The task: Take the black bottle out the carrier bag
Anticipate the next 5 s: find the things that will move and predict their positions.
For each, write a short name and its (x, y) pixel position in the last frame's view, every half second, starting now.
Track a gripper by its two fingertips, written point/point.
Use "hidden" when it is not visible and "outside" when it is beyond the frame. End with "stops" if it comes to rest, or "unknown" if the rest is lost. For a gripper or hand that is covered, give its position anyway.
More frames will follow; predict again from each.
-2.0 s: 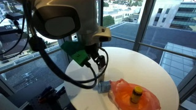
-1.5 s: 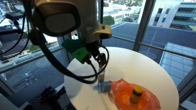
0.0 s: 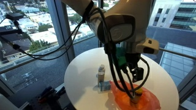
black bottle with yellow cap: (136, 95) (136, 95) (136, 95) (136, 94) (137, 90) (137, 87) (131, 76) (122, 62) (110, 57) (103, 60) (100, 61)
gripper: (133, 81)/(124, 69) (143, 90)/(134, 77) (144, 94)/(136, 80) (144, 96)/(135, 83) (142, 97)/(135, 87) (142, 90)/(138, 84) (138, 74)/(133, 69) (125, 59)/(121, 55) (112, 55)/(108, 51) (105, 58)/(102, 55) (103, 58)/(99, 55)

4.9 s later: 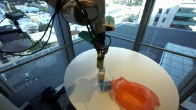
black bottle with yellow cap: (100, 61) (101, 61) (102, 60) (103, 59) (103, 60) (103, 60) (103, 61) (102, 61) (102, 61) (103, 62) (113, 74)
gripper: (103, 58)/(99, 55) (103, 58)/(99, 55) (104, 57)/(100, 55) (105, 56)/(102, 54) (106, 57)/(102, 55) (106, 57)/(103, 55) (105, 58)/(102, 55) (105, 58)/(101, 55) (105, 58)/(101, 55) (106, 58)/(100, 54) (107, 58)/(99, 53)

